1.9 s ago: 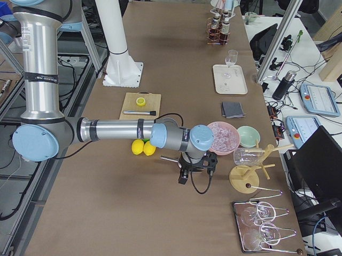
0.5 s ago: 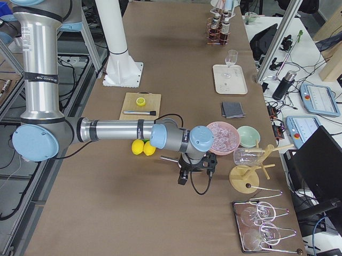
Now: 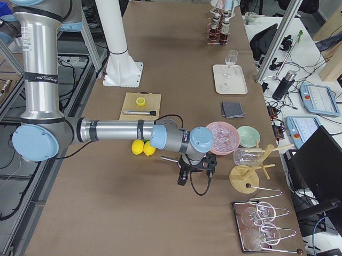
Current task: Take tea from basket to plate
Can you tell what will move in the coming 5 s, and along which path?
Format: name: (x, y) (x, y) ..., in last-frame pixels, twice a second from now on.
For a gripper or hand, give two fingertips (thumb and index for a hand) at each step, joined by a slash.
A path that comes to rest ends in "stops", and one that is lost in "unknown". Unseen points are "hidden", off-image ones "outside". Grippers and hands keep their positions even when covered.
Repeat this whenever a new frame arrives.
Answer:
robot's left gripper: outside/(191, 1) outside/(191, 1) outside/(191, 1) outside/(191, 1) outside/(191, 1) outside/(191, 1) outside/(192, 1) outside/(192, 1) outside/(192, 2) outside outside
robot's right gripper: (183, 163)/(180, 181) (183, 163)/(180, 181) (185, 161)/(182, 179) (190, 159)/(190, 177) (190, 159)/(190, 177) (189, 158)/(190, 176) (183, 158)/(183, 176) (182, 158)/(181, 176) stops

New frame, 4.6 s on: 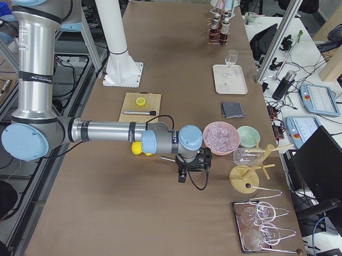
copper wire basket: (218, 29) (218, 29) (218, 29) (218, 29) (217, 28) (216, 27) (213, 27) (207, 26) (202, 25) (193, 34) (184, 44)
tea bottle with white cap: (224, 31) (224, 31) (224, 31) (224, 31) (224, 30) (224, 30) (221, 29) (216, 28) (211, 26) (201, 37) (192, 48)
tea bottle with white cap: (214, 27) (214, 27) (214, 27) (214, 27) (213, 26) (212, 25) (208, 24) (203, 23) (197, 21) (188, 30) (179, 40)
tea bottle with white cap: (224, 23) (224, 23) (224, 23) (224, 23) (222, 22) (220, 21) (216, 20) (211, 18) (206, 17) (199, 26) (191, 36)
robot's left gripper: outside outside outside/(213, 2) (225, 2)/(215, 4) (224, 3)/(217, 4) (223, 1)/(221, 2) outside outside outside (192, 1)/(189, 1) (183, 13)/(180, 13)

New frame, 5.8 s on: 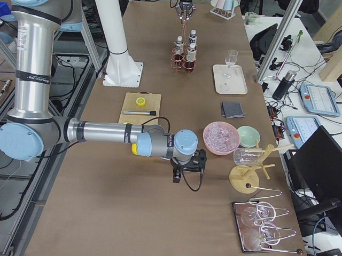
copper wire basket: (183, 54) (182, 58) (181, 61) (175, 63) stops
tea bottle with white cap: (190, 58) (189, 61) (188, 64) (182, 67) (181, 68) (181, 69) (181, 69) (181, 69) (181, 68) (185, 63) (189, 59)
tea bottle with white cap: (178, 52) (177, 55) (175, 57) (170, 60) stops
tea bottle with white cap: (191, 45) (190, 47) (188, 50) (183, 53) stops
robot's left gripper: (185, 26)/(182, 26) (184, 29)/(180, 29) (182, 31)/(178, 31) (181, 37)/(178, 36) stops
robot's right gripper: (177, 159)/(175, 177) (182, 159)/(181, 177) (180, 143)/(180, 162) (194, 111)/(189, 128) (199, 85)/(193, 99) (195, 64)/(187, 76) (195, 53)/(187, 62) (191, 51)/(184, 58) (186, 55)/(182, 59) (186, 55)/(183, 58) (193, 47)/(190, 50)

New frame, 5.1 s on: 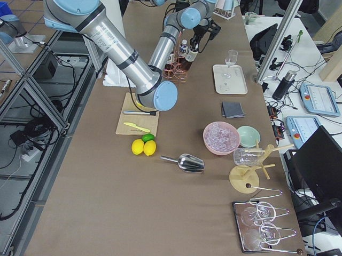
copper wire basket: (175, 65) (178, 63) (183, 58) (193, 43) (203, 28) (210, 28) (216, 27) (221, 27) stops
tea bottle with white cap: (189, 58) (217, 64) (241, 69) (235, 72) (230, 75) stops
tea bottle with white cap: (169, 61) (173, 58) (178, 54) (188, 40) (199, 25) (204, 24) (210, 23) (214, 23) (217, 24) stops
tea bottle with white cap: (182, 54) (186, 52) (190, 49) (199, 34) (208, 19) (213, 20) (219, 20) (223, 21) (225, 22) stops
person's hand: outside outside outside outside (331, 39)/(328, 44) (324, 39)/(320, 43) (317, 39)/(313, 43) (312, 38)/(308, 43) stops
robot's left gripper: (181, 37)/(177, 36) (181, 36)/(178, 36) (185, 27)/(182, 27) (197, 8)/(194, 8) outside outside outside outside (226, 0)/(224, 0) (228, 1)/(224, 2) outside/(222, 0)
robot's right gripper: (196, 45)/(193, 49) (228, 41)/(226, 45) (243, 55)/(242, 59) (237, 61)/(236, 65) (232, 62)/(232, 66) (231, 61)/(230, 66) (230, 54)/(229, 65) (218, 78)/(219, 90) (199, 124)/(201, 140) (178, 152)/(176, 171) (170, 162)/(165, 182)

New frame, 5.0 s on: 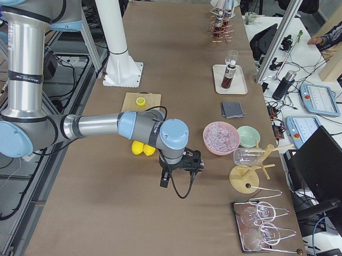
person's hand: (312, 38)/(308, 43) (326, 35)/(323, 38) (339, 31)/(337, 34) (339, 31)/(337, 34) outside outside outside outside outside outside outside
robot's left gripper: outside/(222, 1) outside outside outside outside outside outside outside outside/(198, 1) outside/(196, 2) outside/(195, 3)
robot's right gripper: (171, 162)/(166, 181) (166, 170)/(160, 190) (165, 174)/(159, 194) (165, 174)/(159, 194) (164, 174)/(158, 194) (164, 174)/(158, 194) stops

